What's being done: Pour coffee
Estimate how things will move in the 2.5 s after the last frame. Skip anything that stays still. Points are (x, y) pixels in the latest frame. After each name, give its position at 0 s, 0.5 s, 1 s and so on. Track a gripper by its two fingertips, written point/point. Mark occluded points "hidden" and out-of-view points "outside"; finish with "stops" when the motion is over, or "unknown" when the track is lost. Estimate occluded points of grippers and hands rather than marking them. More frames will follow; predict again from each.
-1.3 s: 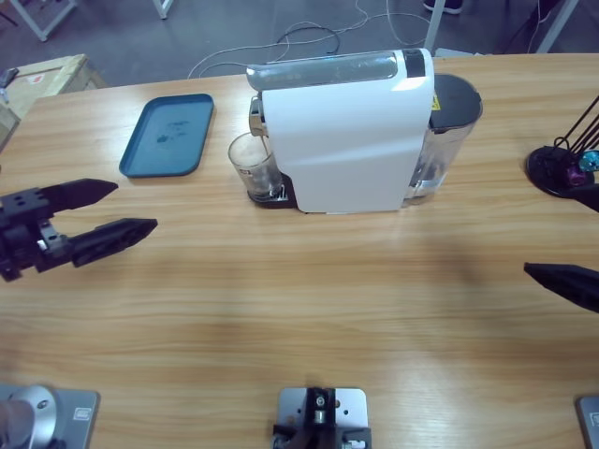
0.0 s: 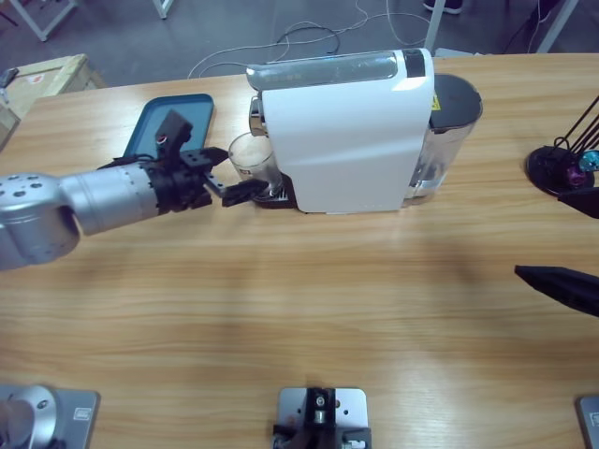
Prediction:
clear glass cup: (256, 165) (256, 165) (256, 164) (202, 154) (163, 147) (138, 142)
left gripper: (230, 154)/(269, 184) (242, 143)/(276, 171) (252, 142)/(279, 166) (193, 133)/(229, 150) (153, 126)/(188, 140) (127, 122)/(160, 133)
right gripper: (557, 197)/(515, 269) (551, 200)/(508, 271) (547, 203)/(503, 271) stops

